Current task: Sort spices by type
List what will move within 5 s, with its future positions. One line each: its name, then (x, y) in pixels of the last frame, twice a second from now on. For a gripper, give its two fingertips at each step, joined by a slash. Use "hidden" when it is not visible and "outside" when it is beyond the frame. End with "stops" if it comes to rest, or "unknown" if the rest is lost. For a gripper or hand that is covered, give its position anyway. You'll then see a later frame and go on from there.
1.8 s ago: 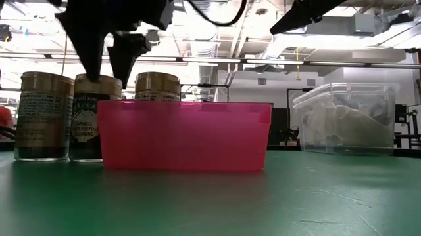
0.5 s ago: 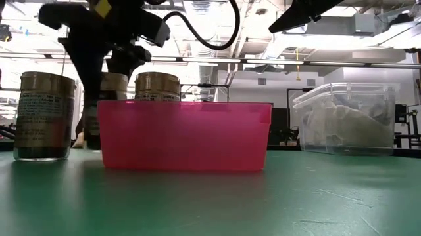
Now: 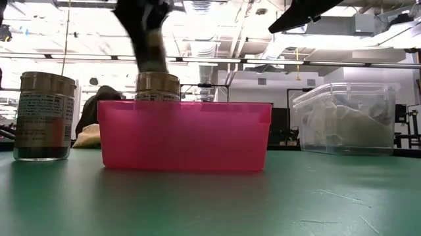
black-label seasoning jar with gold lid: (154, 66) (212, 34) (200, 73) (190, 82) (186, 107) (185, 114) (185, 119) stops
light-label seasoning jar with gold lid: (45, 117) (45, 117) (45, 117) (45, 117) (45, 117) (45, 117) (45, 117) (43, 117) (41, 116) (65, 40) (182, 17)
light-label seasoning jar with gold lid: (157, 119) (157, 119) (155, 119) (147, 118) (138, 119) stops
pink plastic bin: (184, 136) (184, 136) (184, 136) (184, 136) (170, 136) stops
robot's left gripper: (154, 54)/(142, 56) (215, 28)/(209, 16) (205, 68)/(190, 62) (195, 76)/(179, 65) (198, 91)/(180, 84) (182, 64)/(164, 55) (115, 61)/(86, 57) (67, 105)/(35, 100) (55, 119)/(24, 115) (80, 61)/(50, 29) (208, 15)/outside

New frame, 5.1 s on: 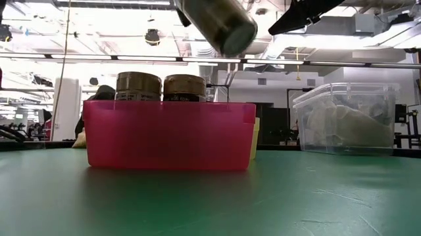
black-label seasoning jar with gold lid: (185, 119) (179, 119) (170, 119) stops
light-label seasoning jar with gold lid: (214, 13) (215, 63) (207, 106) (209, 119) stops
light-label seasoning jar with gold lid: (137, 119) (133, 118) (125, 118) stops
pink plastic bin: (169, 136) (166, 136) (159, 136) stops
robot's left gripper: (218, 26)/outside (225, 67)/(205, 59) (219, 98)/(188, 98) (224, 63)/(201, 52) (218, 51)/(199, 40) (189, 27)/(178, 12) (142, 64)/(132, 54) (128, 90)/(125, 87) (119, 98)/(116, 96) (110, 89)/(105, 82) (106, 86)/(91, 74)
robot's right gripper: (268, 31)/(270, 33) (270, 37)/(273, 38) (270, 37)/(272, 37) (280, 25)/(281, 29) (324, 8)/(324, 15) outside/(344, 2) (340, 1)/(336, 13) (338, 9)/(334, 22) (337, 24)/(333, 34) outside/(350, 13) (345, 17)/(340, 30)

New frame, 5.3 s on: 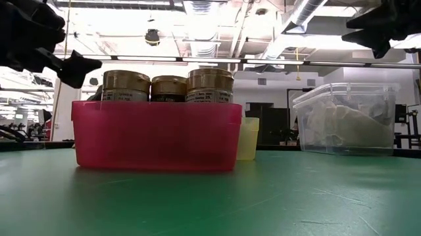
robot's left gripper: (98, 76)/(67, 56) (108, 75)/(88, 59) (109, 75)/(90, 61) stops
robot's right gripper: (345, 26)/(341, 39) (330, 40)/(326, 52) (327, 64)/(323, 75) (326, 68)/(322, 75) stops

